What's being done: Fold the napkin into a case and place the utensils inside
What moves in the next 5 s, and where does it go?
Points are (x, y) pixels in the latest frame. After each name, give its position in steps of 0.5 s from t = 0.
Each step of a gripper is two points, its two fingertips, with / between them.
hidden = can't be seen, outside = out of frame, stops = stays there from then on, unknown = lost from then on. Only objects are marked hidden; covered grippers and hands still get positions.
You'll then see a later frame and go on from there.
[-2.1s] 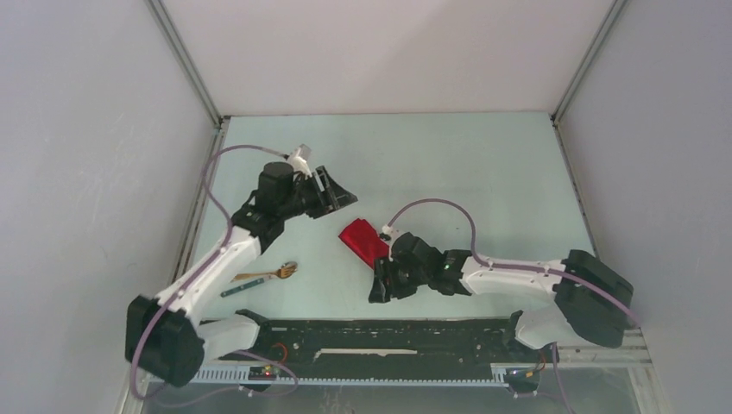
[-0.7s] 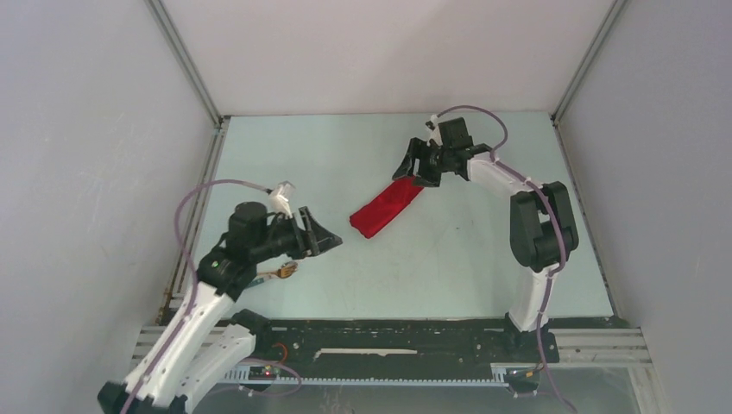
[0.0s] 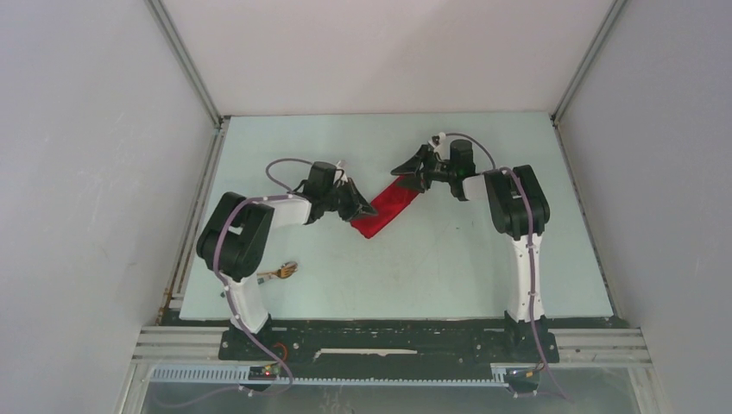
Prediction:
red folded napkin: (387, 206) (388, 204) (388, 205) (388, 204) (391, 202) (401, 199) (446, 182) (475, 176) (477, 175) (476, 173) (470, 161)
robot's left gripper: (377, 212)/(377, 212) (368, 219)/(368, 219) (367, 221)/(367, 221) (365, 207)/(369, 204) (355, 208)/(368, 198) (378, 213)/(389, 206) (430, 189)/(439, 183) (459, 188)/(471, 179) (391, 186)/(407, 177) (371, 219)/(387, 214) (365, 213)/(381, 209)
robot's right gripper: (394, 172)/(398, 182) (401, 165)/(404, 176) (395, 156)/(398, 166) (389, 159)/(393, 168) (409, 150)/(414, 160) (434, 190)/(442, 200) (472, 195)/(480, 207) (484, 196)/(495, 209) (458, 203)/(469, 214) (459, 199)/(469, 211) (409, 152)/(419, 161)

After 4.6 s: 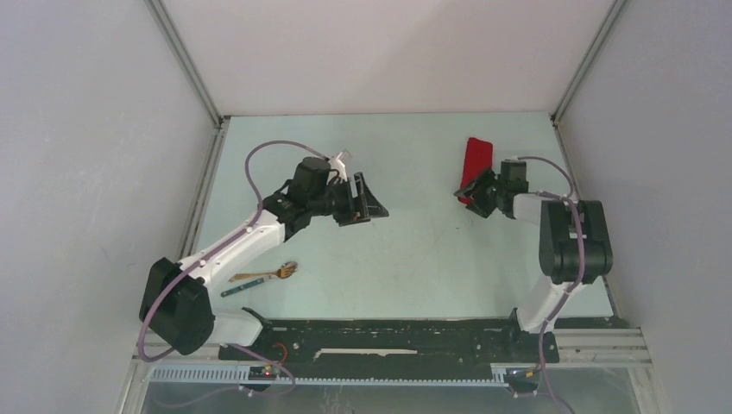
red folded napkin: (476, 173) (468, 157) stops
teal-handled spoon: (260, 279) (260, 279) (260, 279) (260, 279) (262, 279) (263, 274) (273, 266) (292, 259) (299, 262) (304, 263) (315, 241)
gold fork: (262, 274) (262, 274) (262, 274) (262, 274) (262, 274) (262, 272) (273, 264) (294, 255) (301, 255) (304, 256) (317, 234)
robot's left gripper: (370, 218)/(387, 213) (361, 214)/(378, 210) (304, 232)/(328, 225) (253, 278)/(264, 261) (262, 280)/(266, 266) (268, 277)/(270, 269) (283, 266)/(283, 266) (304, 259)/(304, 259) (311, 262)/(311, 262) (313, 262)/(313, 262) (310, 271)/(317, 249)
robot's right gripper: (455, 194)/(466, 205) (403, 146)/(414, 155) (400, 195)/(415, 197) (373, 250)/(386, 246) (377, 248)/(389, 245) (376, 244)/(387, 242) (376, 242)/(387, 240) (348, 260)/(358, 261) (333, 260)/(340, 262) (329, 266)/(332, 267) (342, 245)/(342, 245)

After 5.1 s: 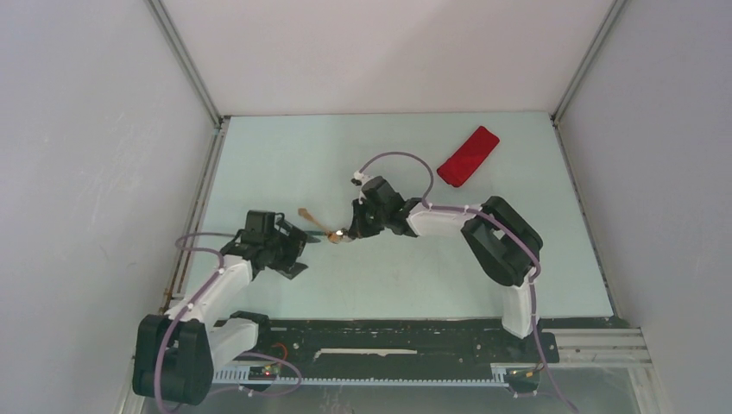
teal-handled spoon: (319, 234) (332, 246) (355, 272) (358, 277) (359, 273) (363, 254) (366, 248) (367, 245) (369, 242) (377, 236) (438, 189)
robot's left gripper: (307, 265)/(317, 241) (294, 243)/(314, 224) (329, 265)/(352, 257) (348, 280)/(359, 280) (356, 277)/(356, 277) (363, 260)/(363, 260) (368, 250)/(368, 250) (369, 247)/(369, 247) (369, 247)/(369, 247) (370, 245)/(370, 245) (367, 239)/(374, 235)
robot's right gripper: (351, 234)/(351, 234) (354, 237)/(354, 237) (382, 251)/(382, 251) (385, 259)/(385, 259) (386, 250)/(388, 249) (386, 230)/(390, 230) (378, 216)/(381, 217) (375, 219)/(377, 220) (378, 222)/(380, 224) (380, 219)/(380, 219) (463, 156)/(463, 156)

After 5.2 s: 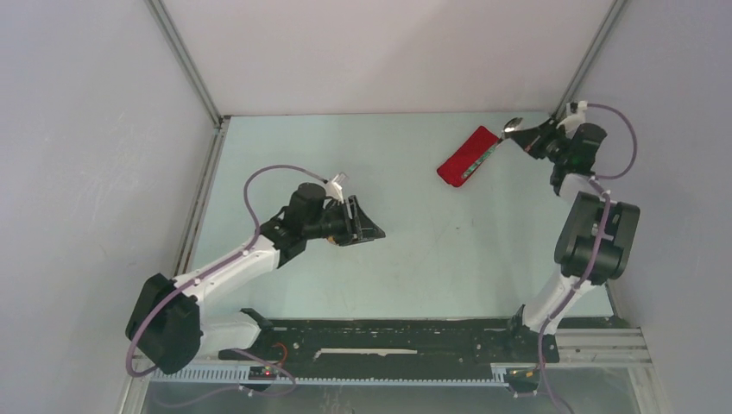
teal-handled spoon: (493, 148) (509, 125) (505, 128) (501, 132) (495, 138) (487, 145) (478, 150) (474, 155) stops
robot's left gripper: (375, 237)/(384, 234) (402, 238)/(412, 235) (409, 236)/(419, 234) stops
robot's right gripper: (510, 134)/(510, 134) (528, 112)/(528, 112) (520, 117)/(520, 117) (516, 120)/(516, 120) (509, 130)/(509, 130) (504, 132)/(504, 132) (495, 135)/(495, 135) (490, 140)/(490, 140) (489, 145)/(489, 145) stops

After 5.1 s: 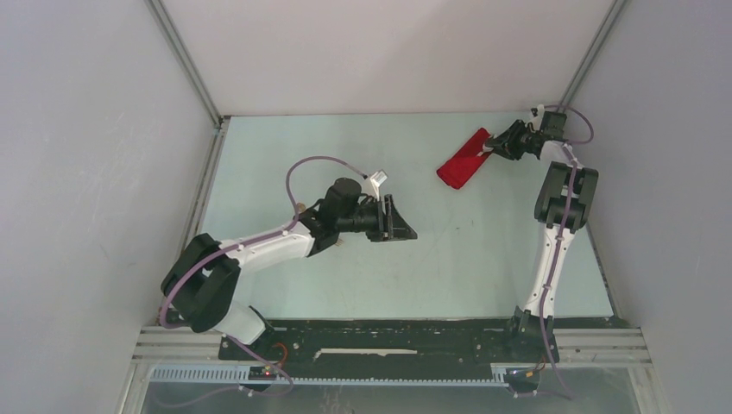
robot's left gripper: (408, 237)/(416, 236) (402, 243)/(410, 241) (400, 241)/(408, 239) (400, 241)/(408, 239) (400, 241)/(408, 239) (400, 241)/(408, 239) (399, 241)/(408, 239) (370, 230)/(382, 224) (325, 234)/(334, 223) (310, 234)/(316, 223) (321, 230)/(321, 230)
robot's right gripper: (487, 145)/(491, 149) (490, 145)/(496, 151) (499, 138)/(502, 140) (497, 139)/(501, 142) (498, 141)/(499, 142) (497, 143)/(497, 143) (494, 145)/(494, 145) (493, 149)/(499, 154) (463, 153)/(476, 158) (416, 198)/(429, 199) (372, 227)/(387, 225)

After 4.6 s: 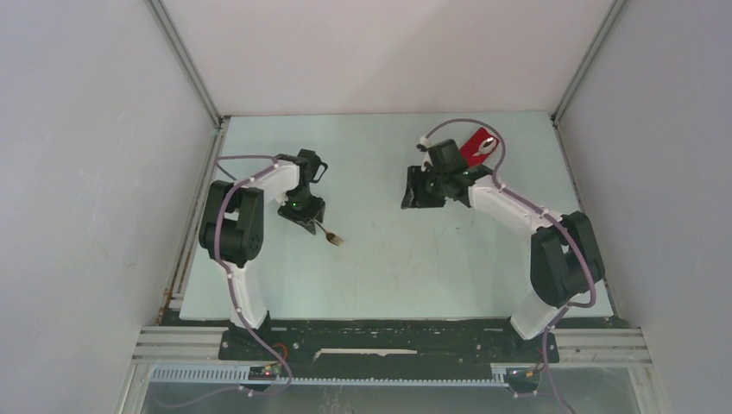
gold fork: (319, 225) (322, 233) (331, 240) (334, 236) (347, 239) (351, 268) (353, 267) (357, 264) (360, 257) (368, 243) (432, 182)
robot's left gripper: (314, 232)/(319, 223) (324, 234)/(324, 234) (336, 245)/(336, 245) (337, 236)/(337, 236) (325, 239)/(344, 217) (355, 262)/(369, 264) (365, 267)/(365, 267) (370, 260)/(370, 260) (373, 252)/(373, 252) (372, 250)/(375, 250) (356, 249)/(369, 247)
robot's right gripper: (403, 206)/(417, 206) (365, 240)/(379, 240) (355, 240)/(369, 239) (361, 246)/(361, 246) (377, 239)/(377, 239) (382, 258)/(382, 258) (380, 248)/(384, 245) (375, 232)/(376, 232) (377, 233)/(378, 233) (381, 229)/(381, 229) (481, 144)/(481, 144)

